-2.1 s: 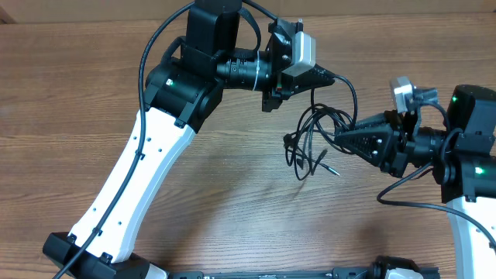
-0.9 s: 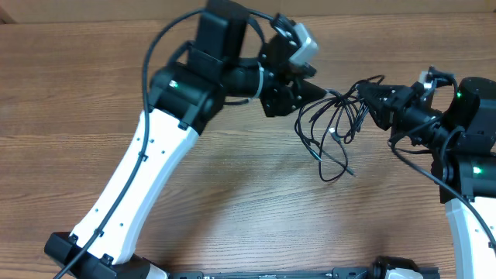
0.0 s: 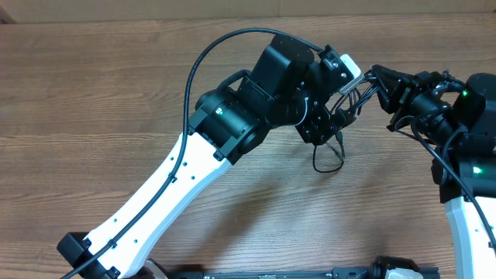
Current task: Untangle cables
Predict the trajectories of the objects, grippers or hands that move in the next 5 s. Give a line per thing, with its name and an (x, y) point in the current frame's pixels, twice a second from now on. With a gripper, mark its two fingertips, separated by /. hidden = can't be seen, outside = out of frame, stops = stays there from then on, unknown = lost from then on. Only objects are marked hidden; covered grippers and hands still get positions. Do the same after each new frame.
tangled black cables: (336, 118) (335, 118) (334, 117) (333, 116) (331, 115) (324, 112) (316, 99) (318, 93) (337, 106) (345, 105) (344, 95)
robot's left gripper: (333, 92)/(353, 120) (349, 97)/(366, 128) (346, 96)/(359, 117) (353, 107)/(353, 108) (352, 106)/(352, 106) (343, 98)/(343, 98) (314, 81)/(314, 81) (326, 79)/(326, 79) (355, 95)/(355, 96) (359, 96)/(359, 96) (329, 80)/(329, 80)
robot's right gripper: (371, 73)/(371, 73) (364, 76)/(364, 76) (359, 79)/(359, 80) (356, 81)/(356, 81) (357, 79)/(355, 84) (368, 57)/(361, 93) (360, 74)/(371, 101) (350, 88)/(353, 104) (346, 96)/(347, 106) (344, 113)/(344, 113) (342, 107)/(342, 107)

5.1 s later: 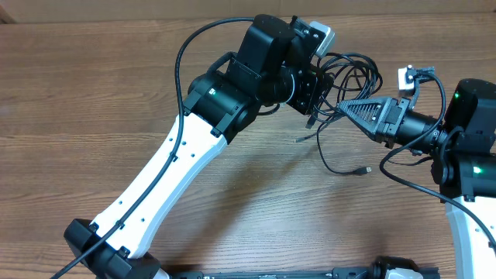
tangled black cables: (344, 93) (334, 94) (324, 94) (316, 87) (315, 85) (321, 95) (328, 106) (329, 110) (319, 109) (312, 109) (310, 109)
robot's left gripper: (328, 80)/(329, 80) (327, 72)/(327, 72) (314, 66)/(314, 65) (307, 60)/(307, 60) (294, 50)/(294, 50) (317, 72)/(317, 72) (333, 86)/(333, 86) (338, 91)/(339, 91) (312, 70)/(312, 70) (284, 72)/(284, 72) (283, 70)/(283, 70)
robot's right gripper: (341, 108)/(341, 108) (330, 115)/(330, 115) (317, 122)/(317, 122) (322, 125)/(322, 125) (344, 140)/(347, 143) (340, 126)/(354, 140) (330, 119)/(348, 125) (336, 121)/(336, 121) (330, 119)/(330, 119) (337, 121)/(337, 121) (342, 132)/(342, 132)

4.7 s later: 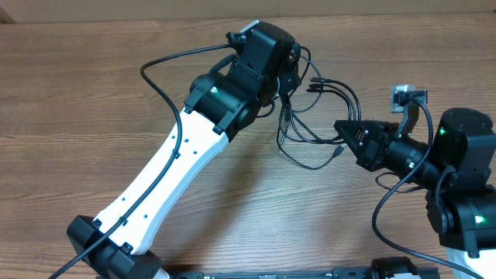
tangled black cables: (312, 109) (309, 109) (308, 109) (312, 101) (339, 88) (326, 88) (302, 74) (307, 98) (308, 111) (315, 135) (313, 141)
robot's left gripper: (283, 71)/(283, 71) (281, 72)/(281, 72) (292, 73)/(292, 73) (311, 58)/(311, 58) (339, 55)/(339, 56) (318, 45)/(319, 44) (314, 35)/(314, 35) (329, 71)/(329, 71) (333, 93)/(333, 93) (332, 107)/(332, 107) (329, 113)/(329, 113)
robot's right gripper: (338, 126)/(338, 126) (342, 124)/(342, 124) (338, 107)/(338, 107) (347, 135)/(347, 135) (355, 150)/(355, 150) (355, 157)/(355, 157) (343, 150)/(370, 168) (342, 137)/(370, 154) (342, 130)/(367, 137) (339, 124)/(366, 122) (341, 118)/(368, 106)

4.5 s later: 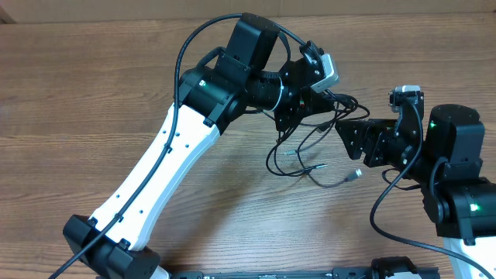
tangled black cables: (315, 135) (313, 141) (311, 147) (314, 149) (328, 139) (327, 139) (320, 143) (315, 144) (325, 141) (335, 137) (334, 137)
robot's left gripper: (332, 107)/(332, 107) (329, 113)/(329, 113) (330, 126)/(330, 126) (326, 105)/(329, 140) (303, 92)/(325, 128) (299, 78)/(325, 114) (306, 77)/(329, 117) (307, 81)/(327, 121) (301, 76)/(335, 107) (321, 105)/(362, 110) (327, 113)/(353, 107)
robot's right gripper: (339, 124)/(366, 122) (341, 118)/(368, 106) (339, 122)/(342, 120) (340, 123)/(340, 123) (362, 113)/(362, 113) (359, 114)/(359, 114) (346, 120)/(346, 120) (340, 123)/(340, 123) (365, 113)/(365, 113) stops

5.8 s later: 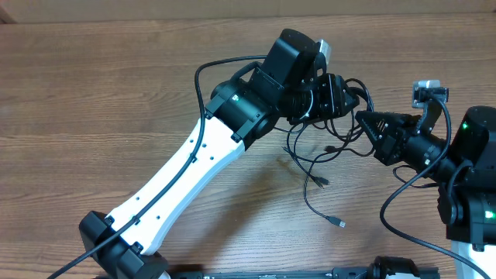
tangled black cables: (330, 138) (329, 138) (328, 139) (327, 136) (322, 129) (317, 130) (327, 136) (334, 140) (325, 138) (315, 142) (309, 151)
robot's left gripper: (339, 107)/(358, 101) (339, 108)/(354, 104) (347, 107)/(348, 107) (329, 90)/(329, 90) (273, 57)/(273, 57) (254, 73)/(254, 73) (243, 73)/(243, 73) (240, 72)/(241, 38) (247, 84)/(280, 80) (253, 82)/(271, 110) (274, 81)/(279, 119)
robot's right gripper: (360, 114)/(360, 114) (359, 115)/(359, 115) (358, 116)/(358, 115) (361, 118)/(361, 118) (362, 119)/(362, 119) (362, 119)/(362, 119) (362, 122)/(362, 122) (363, 121)/(363, 121) (355, 121)/(355, 121) (342, 124)/(342, 124) (336, 137)/(336, 137)

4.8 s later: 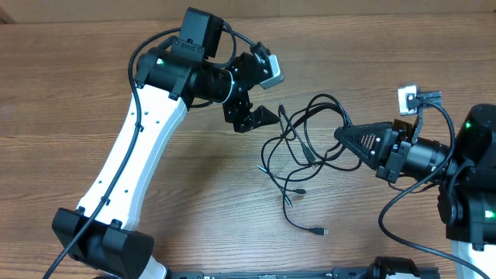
tangled black cables: (308, 148) (310, 155) (316, 157) (319, 154) (325, 153) (322, 151) (317, 149) (319, 151) (315, 155) (315, 169) (315, 177)
robot's left gripper: (270, 83)/(278, 120) (289, 87)/(291, 123) (295, 100)/(295, 134) (309, 117)/(307, 136) (308, 127)/(308, 127) (296, 104)/(296, 105) (228, 62)/(229, 64) (236, 73)/(254, 88) (281, 96)/(279, 137) (301, 109)/(290, 156) (310, 121)/(295, 160)
robot's right gripper: (337, 133)/(337, 133) (334, 145)/(334, 145) (334, 145)/(334, 145) (333, 136)/(333, 136) (334, 139)/(334, 139) (334, 133)/(334, 133) (334, 127)/(334, 127) (335, 125)/(335, 125) (334, 129)/(334, 129) (329, 149)/(329, 149) (327, 164)/(327, 164)

